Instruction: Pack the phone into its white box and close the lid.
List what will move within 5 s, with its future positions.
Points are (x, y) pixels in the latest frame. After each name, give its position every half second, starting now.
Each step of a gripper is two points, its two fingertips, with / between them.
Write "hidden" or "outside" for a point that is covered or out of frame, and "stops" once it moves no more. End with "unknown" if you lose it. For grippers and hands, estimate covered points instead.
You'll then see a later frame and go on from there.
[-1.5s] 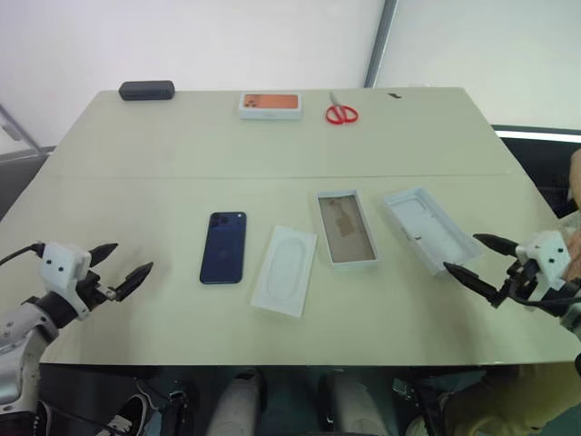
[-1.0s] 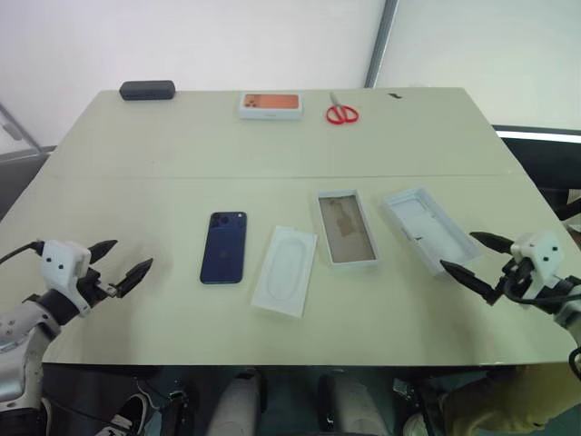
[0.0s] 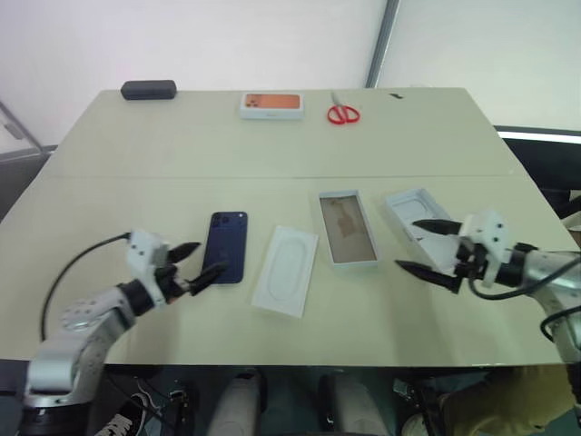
white insert tray: (285, 271) (285, 271) (285, 271) (293, 274) (296, 269) (287, 234) (275, 206) (287, 210) (306, 225) (310, 238) (310, 241)
white box base with brown interior: (348, 229) (348, 229) (348, 229) (348, 229) (351, 228) (352, 229) (330, 227) (313, 233) (310, 241) stops
left gripper: (201, 243)/(229, 263) (232, 249)/(258, 263) (263, 255)/(288, 263) (283, 266)/(293, 268) (279, 264)/(283, 262) (267, 232)/(270, 230) (255, 206)/(258, 204) (267, 210)/(270, 209) (287, 224)/(289, 222) (292, 226)/(298, 226) (260, 204)/(281, 203)
right gripper: (412, 223)/(394, 261) (385, 220)/(370, 259) (357, 217)/(346, 257) (355, 213)/(344, 253) (356, 212)/(345, 253) (353, 241)/(349, 266) (319, 256)/(316, 265) (319, 248)/(313, 262) (350, 225)/(340, 253) (355, 219)/(345, 251) (327, 228)/(323, 241)

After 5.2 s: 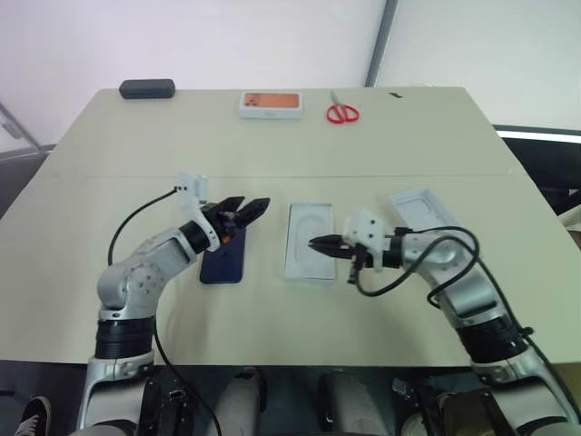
dark blue phone: (223, 247) (223, 247) (223, 247) (223, 247) (223, 247) (225, 247) (226, 246) (228, 244) (228, 243) (228, 242) (229, 235)
left gripper: (245, 196)/(270, 198) (231, 201)/(256, 205) (216, 207)/(242, 212) (195, 217)/(218, 217) (202, 231)/(210, 230) (213, 238)/(223, 235) (221, 242)/(234, 238) (229, 246)/(243, 242) (232, 251)/(245, 247) (229, 256)/(239, 253) (231, 252)/(237, 250)
right gripper: (309, 241)/(308, 244) (301, 244)/(301, 247) (294, 247)/(294, 249) (277, 227)/(277, 229) (250, 238)/(250, 241) (247, 244)/(247, 247) (248, 244)/(248, 247) (249, 244)/(249, 247) (249, 245)/(249, 247) (251, 244)/(251, 248) (265, 246)/(264, 260)

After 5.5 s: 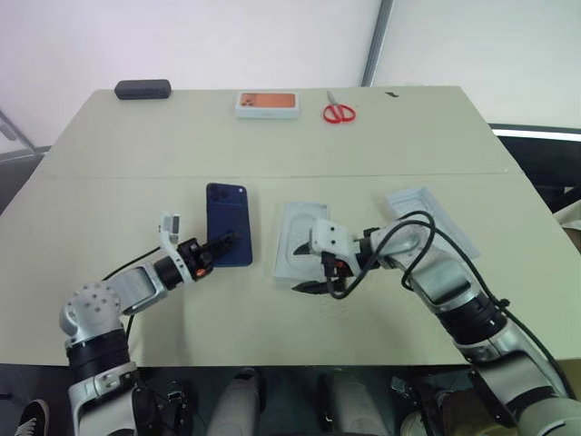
dark blue phone: (229, 224) (236, 216) (243, 212) (255, 217) (271, 228) (282, 236) (281, 238) (291, 238) (313, 237) (336, 236) (345, 235)
white insert tray: (304, 241) (298, 240) (288, 240) (281, 240) (281, 240) (281, 240) hidden hidden hidden hidden hidden
white box base with brown interior: (304, 243) (298, 242) (288, 241) (281, 241) (281, 241) (281, 241) (281, 241) (291, 240) (314, 239) (337, 238) (346, 237)
left gripper: (235, 240)/(241, 236) (242, 233)/(249, 230) (250, 230)/(257, 226) (261, 234)/(267, 230) (272, 235)/(280, 232) (264, 227)/(274, 225) (250, 229)/(255, 229) (265, 242)/(267, 242) (287, 239)/(288, 240) (308, 236)/(310, 237) (293, 223)/(302, 234)
right gripper: (293, 253)/(291, 289) (290, 262)/(289, 285) (282, 264)/(280, 287) (294, 250)/(289, 288) (325, 233)/(317, 270) (322, 231)/(313, 263) (318, 234)/(312, 251) (316, 241)/(315, 244) (339, 240)/(338, 243) (362, 239)/(361, 241) (390, 234)/(383, 240)

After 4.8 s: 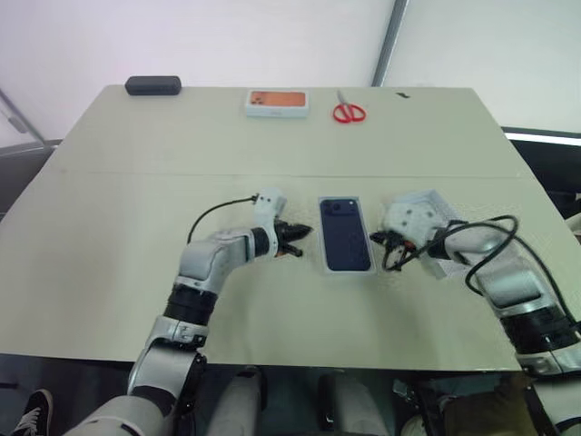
dark blue phone: (345, 235) (345, 235) (345, 235) (343, 234) (340, 233) (340, 233) (340, 233) (340, 233) (338, 233) (336, 233) (333, 233)
white box base with brown interior: (346, 237) (346, 237) (346, 237) (344, 237) (341, 236) (341, 236) (341, 236) (341, 236) (339, 236) (337, 235) (334, 235)
white box lid with blue phone picture: (442, 233) (442, 233) (445, 234) (437, 232) (428, 229) (422, 229) (419, 230) (418, 230) (411, 223) (363, 160) (319, 192)
left gripper: (310, 228)/(313, 229) (267, 214)/(285, 242) (253, 234)/(268, 269) (254, 230)/(270, 265) (255, 226)/(272, 261) (259, 228)/(277, 261) (263, 230)/(281, 262) (262, 231)/(282, 262) (261, 230)/(281, 262) (261, 225)/(281, 256) (244, 208)/(268, 236)
right gripper: (370, 234)/(369, 237) (418, 233)/(403, 243) (424, 247)/(402, 262) (424, 247)/(407, 255) (424, 246)/(411, 249) (415, 245)/(399, 248) (411, 244)/(388, 247) (403, 243)/(396, 244) (389, 236)/(387, 238) (351, 171)/(349, 169) (313, 197)/(309, 195)

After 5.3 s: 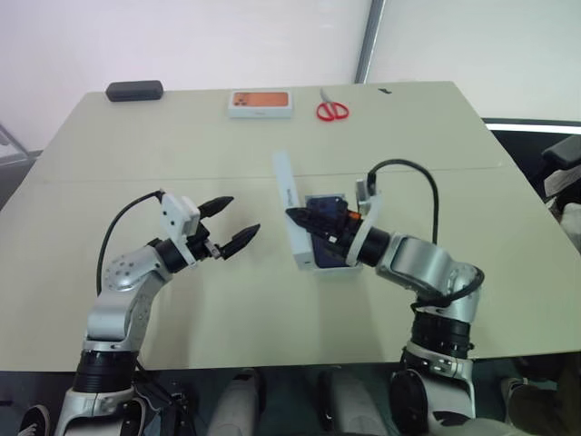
white box base with brown interior: (332, 234) (333, 234) (336, 235) (338, 235) (340, 235) (341, 235) (342, 235) (345, 235) stops
white box lid with blue phone picture: (293, 211) (294, 220) (314, 225) (328, 229) (332, 231) (334, 231) (339, 229) (344, 229) stops
left gripper: (234, 197)/(261, 224) (269, 222)/(279, 232) (306, 235)/(308, 237) (307, 240)/(309, 241) (306, 238)/(307, 240) (305, 235)/(307, 237) (310, 229)/(312, 231) (316, 229)/(317, 231) (317, 231)/(318, 233) (318, 231)/(320, 233) (322, 227)/(324, 229)
right gripper: (290, 213)/(285, 211) (291, 220)/(286, 218) (334, 182)/(331, 180) (366, 196)/(364, 197) (365, 212)/(363, 213) (359, 222)/(357, 223) (365, 217)/(363, 219) (370, 218)/(369, 220) (373, 223)/(372, 226) (374, 220)/(373, 223) (374, 214)/(373, 217)

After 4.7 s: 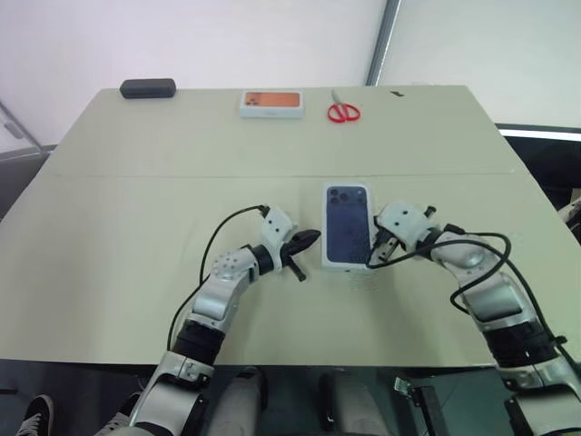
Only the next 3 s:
left gripper: (320, 231)/(321, 233) (324, 225)/(326, 227) (328, 226)/(330, 228) (320, 185)/(321, 187) (333, 211)/(335, 212) (333, 235)/(335, 238) (327, 233)/(332, 242)
right gripper: (375, 216)/(374, 219) (373, 213)/(372, 215) (371, 215)/(370, 218) (371, 173)/(369, 175) (358, 203)/(357, 205) (352, 227)/(349, 232) (345, 234)/(337, 250)

